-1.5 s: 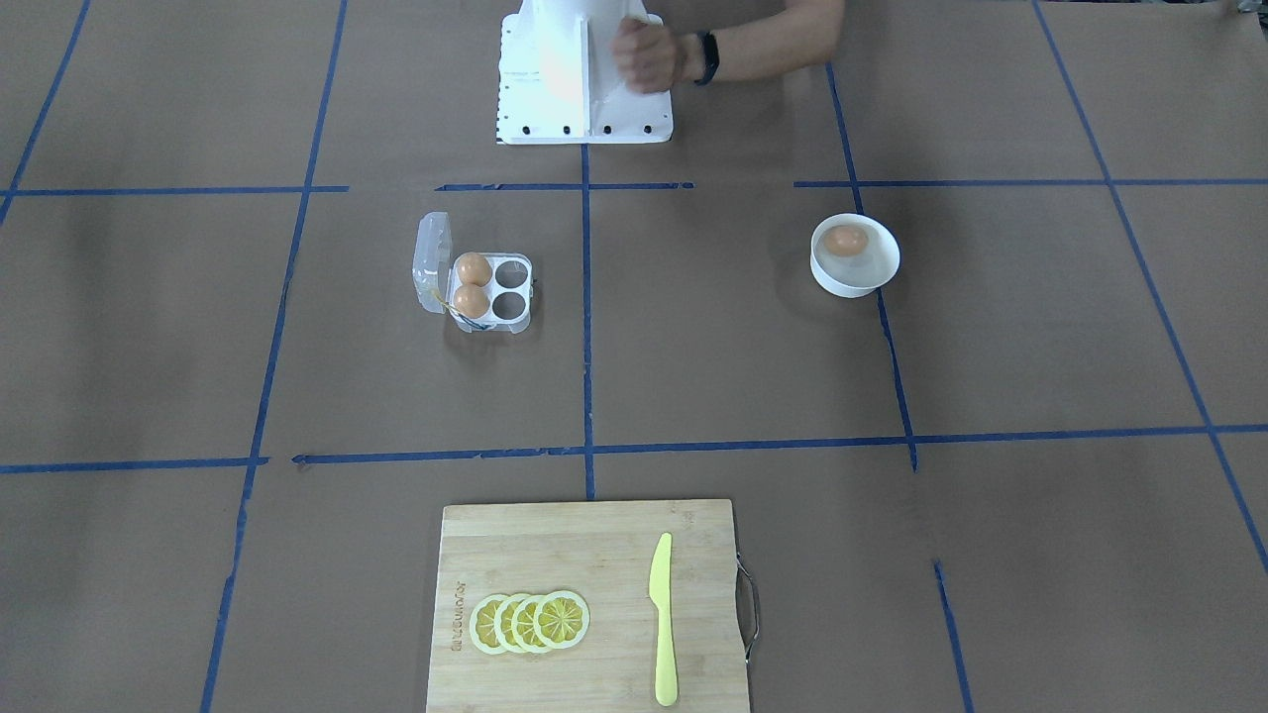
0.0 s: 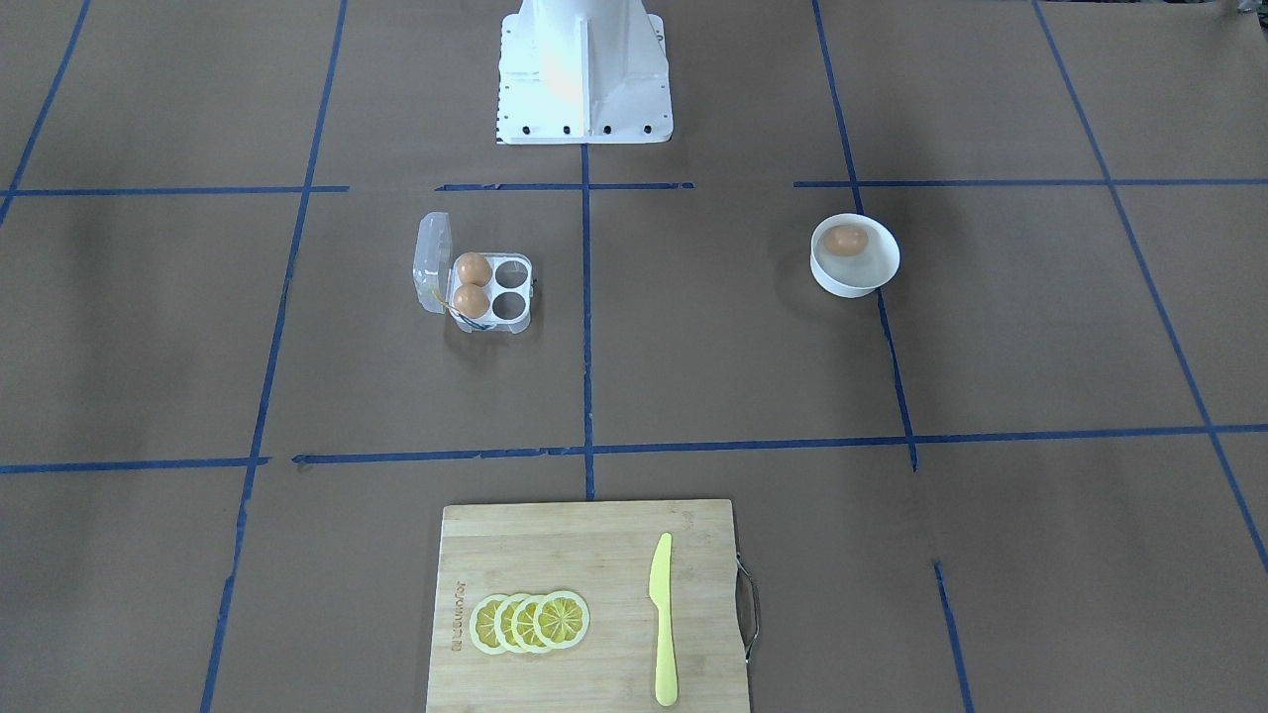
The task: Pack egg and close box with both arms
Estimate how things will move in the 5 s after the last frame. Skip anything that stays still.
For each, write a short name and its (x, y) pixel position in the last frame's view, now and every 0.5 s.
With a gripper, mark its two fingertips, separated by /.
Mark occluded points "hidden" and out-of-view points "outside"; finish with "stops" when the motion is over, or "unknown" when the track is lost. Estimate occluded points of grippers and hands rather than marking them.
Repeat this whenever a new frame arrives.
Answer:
robot's left gripper: outside (1254, 273)/(1182, 236) (1038, 278)/(991, 222) (905, 270)/(875, 215) (868, 263)/(845, 216) (857, 264)/(836, 220) (857, 264)/(837, 224) (854, 267)/(834, 227) (852, 270)/(833, 232) stops

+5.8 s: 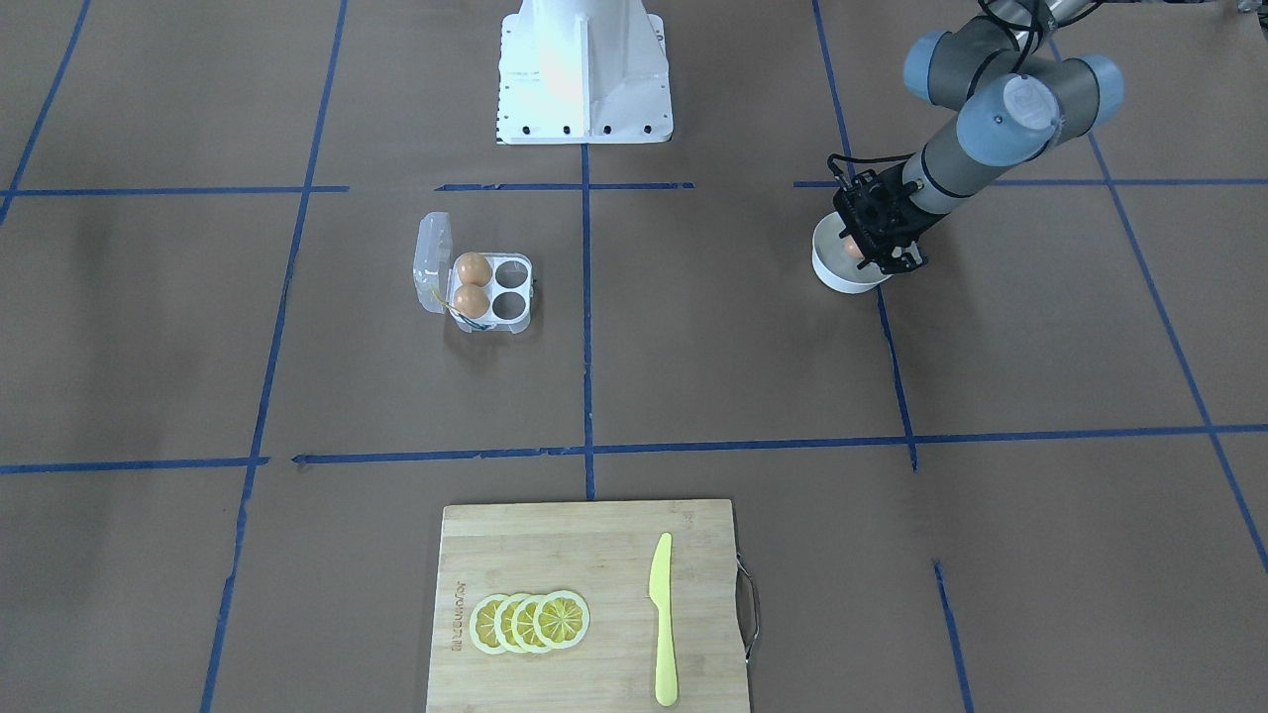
brown egg: (856, 246) (792, 257) (729, 269) (658, 276) (565, 273) (478, 269) (478, 269) (487, 269) (497, 269) (507, 269) (509, 268)
robot's left gripper: (859, 264)/(843, 237) (863, 267)/(844, 239) (794, 294)/(770, 267) (653, 292)/(626, 268) (530, 277)/(500, 258) (493, 276)/(462, 258) (497, 277)/(467, 259) (502, 280)/(472, 263) (509, 285)/(467, 260) (526, 297)/(480, 271) (681, 356)/(632, 333)

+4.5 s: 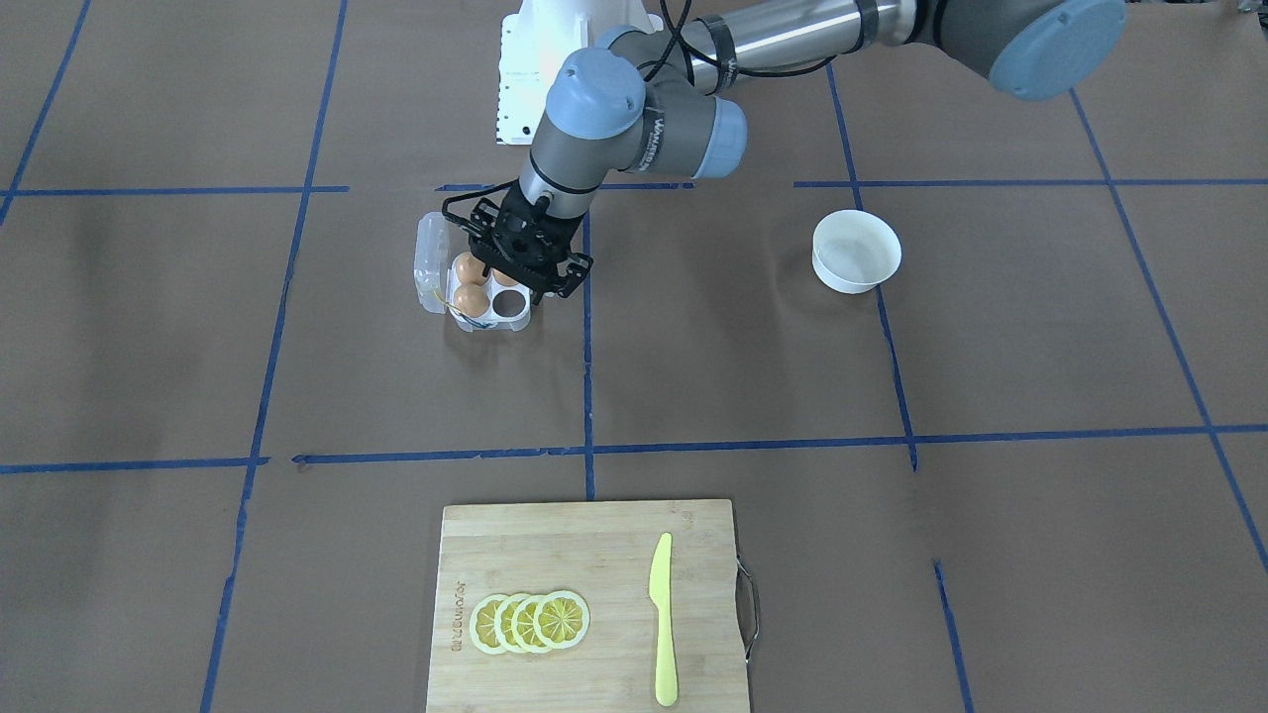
robot's left gripper: (530, 299)/(484, 273) (692, 360)/(643, 336) (971, 406)/(903, 380) outside/(1198, 342) outside outside outside outside outside outside outside

